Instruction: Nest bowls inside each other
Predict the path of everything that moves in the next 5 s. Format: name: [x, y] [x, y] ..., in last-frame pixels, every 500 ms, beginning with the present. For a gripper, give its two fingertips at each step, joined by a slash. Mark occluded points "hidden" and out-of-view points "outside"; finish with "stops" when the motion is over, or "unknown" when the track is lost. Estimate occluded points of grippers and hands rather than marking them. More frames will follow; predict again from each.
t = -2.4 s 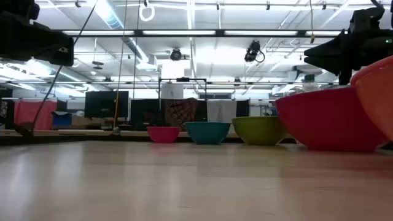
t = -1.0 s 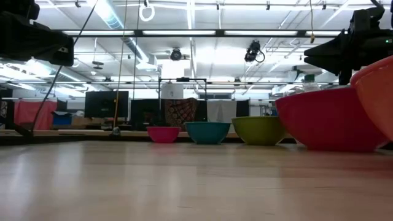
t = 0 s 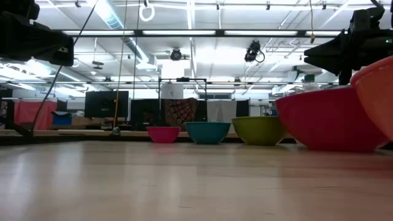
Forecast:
orange bowl: [386, 97] [386, 97] [386, 97] [386, 97] [386, 97] [386, 97] [386, 97] [386, 97] [389, 96] [378, 61] [353, 50]
robot's left gripper: [66, 40]/[66, 40] [71, 10]/[71, 10] [74, 3]/[74, 3] [77, 4]/[77, 4] [90, 2]/outside outside outside stops
robot's right gripper: [303, 55]/[303, 60] [303, 55]/[303, 60] [304, 53]/[304, 59] [299, 48]/[298, 54] [307, 52]/[305, 56] outside outside outside outside outside [373, 43]/[373, 44]

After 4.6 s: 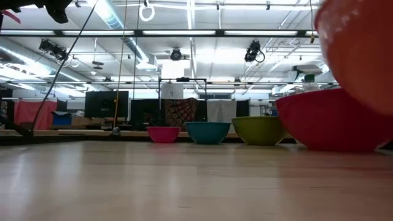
orange bowl: [375, 52] [348, 50] [320, 47] [329, 71] [340, 90] hidden hidden hidden hidden hidden hidden
large red bowl: [338, 118] [338, 118] [338, 118] [337, 118] [341, 117] [345, 113] [342, 113] [345, 113] [348, 113] stops
robot's right gripper: outside [361, 43]/[361, 44] [346, 44]/[346, 44] [353, 67]/[353, 67] [372, 90]/[373, 90] [358, 99]/[360, 99] [365, 93]/[374, 90] [308, 85]/[317, 84] [286, 105]/[297, 102] [280, 116]/[293, 115] [287, 127]/[295, 126]

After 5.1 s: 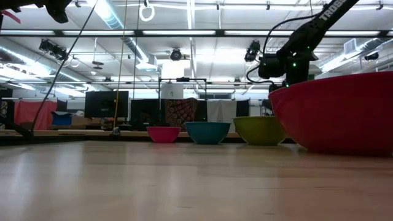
olive green bowl: [262, 130] [256, 129] [272, 101] [286, 75] hidden hidden hidden hidden hidden hidden hidden
teal bowl: [208, 133] [204, 133] [203, 133] [203, 133] [203, 133] [203, 133] [203, 133] [203, 133] [204, 132] [211, 130] [219, 128]
robot's right gripper: [287, 128]/[294, 127] [283, 122]/[284, 122] [281, 93]/[281, 93] [302, 72]/[303, 72] [337, 87]/[337, 87] [323, 104]/[325, 105] [320, 79]/[325, 77] [246, 82]/[256, 82] [207, 105]/[213, 102] [213, 128]/[215, 123] [220, 131]/[220, 131]

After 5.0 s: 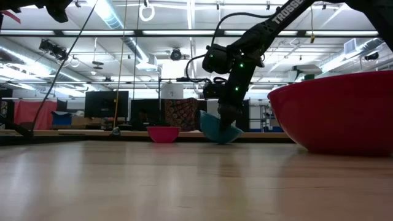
teal bowl: [219, 128] [232, 96] [254, 67] [309, 60] [341, 90] hidden hidden hidden hidden hidden hidden
robot's left gripper: outside outside outside outside outside outside outside outside outside [100, 11]/[100, 4] [139, 60]/[142, 59]
robot's right gripper: [221, 131]/[221, 131] [229, 113]/[229, 113] [253, 60]/[253, 60] [320, 48]/[319, 48] [367, 94]/[366, 94] [373, 83]/[368, 84] [385, 89]/[386, 85] [391, 105]/[392, 100] [335, 88]/[340, 86] [281, 84]/[287, 83] [254, 80]/[259, 80]

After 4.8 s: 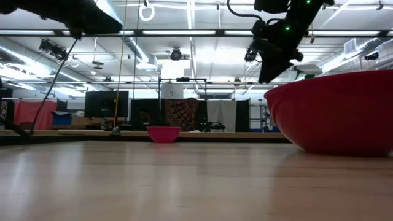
large red bowl: [345, 112] [345, 112] [345, 112] [345, 112] [345, 112] [345, 112] [345, 112] [345, 112] [345, 112] [344, 108] [344, 98]
small pink bowl: [163, 134] [163, 134] [163, 134] [163, 134] [167, 122] [193, 96] [256, 58] [312, 53] [334, 68] hidden hidden
robot's left gripper: [122, 32]/[124, 29] [154, 90]/[156, 92] [165, 115]/[165, 119] [162, 129]/[161, 135] [159, 132]/[158, 132] [188, 106]/[188, 106] [252, 62]/[252, 62] [311, 64]/[311, 64] [337, 90]/[337, 90] [334, 106]/[334, 106] [343, 84]/[345, 93]
robot's right gripper: [261, 82]/[266, 81] [245, 72]/[250, 73] [230, 61]/[234, 63] [230, 63]/[235, 65] [233, 67]/[237, 69] [258, 68]/[262, 70] [282, 48]/[287, 51] [288, 41]/[292, 45] stops

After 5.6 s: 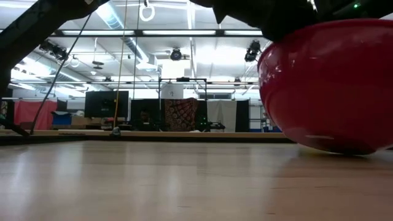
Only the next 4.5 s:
large red bowl: [343, 87] [343, 109] stops
robot's left gripper: [346, 41]/[346, 42] [339, 52]/[340, 52] [314, 33]/[314, 36] [279, 52]/[277, 54] outside [160, 20]/[158, 19] [116, 34]/[115, 30] [109, 37]/[107, 33] [104, 32]/[101, 26] [102, 37]/[98, 33]
robot's right gripper: [288, 42]/[292, 47] [291, 43]/[296, 47] [297, 43]/[302, 47] [297, 39]/[298, 46] [292, 30]/[292, 38] [287, 32]/[287, 40] [286, 19]/[285, 26] [301, 33]/[299, 40] [305, 50]/[303, 58] [302, 59]/[303, 66]

